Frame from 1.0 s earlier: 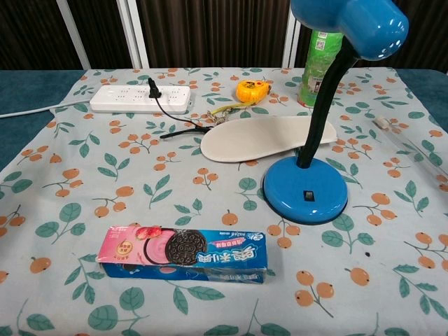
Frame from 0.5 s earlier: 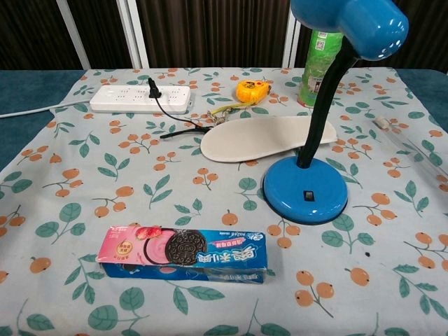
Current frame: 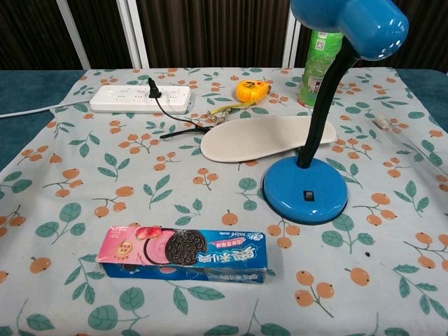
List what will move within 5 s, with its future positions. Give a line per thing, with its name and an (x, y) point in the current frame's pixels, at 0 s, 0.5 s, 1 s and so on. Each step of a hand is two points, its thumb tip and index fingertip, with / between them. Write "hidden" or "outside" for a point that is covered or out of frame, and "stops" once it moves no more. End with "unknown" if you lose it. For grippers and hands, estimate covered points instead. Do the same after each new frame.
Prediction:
five-fingered robot hand: outside outside (441, 191)/(426, 143) (404, 210)/(361, 167) (372, 223)/(331, 182) (353, 228)/(313, 188) (346, 232)/(308, 193) (344, 234)/(306, 196) (343, 232)/(305, 195) (383, 200)/(345, 154) (447, 160)/(410, 113)

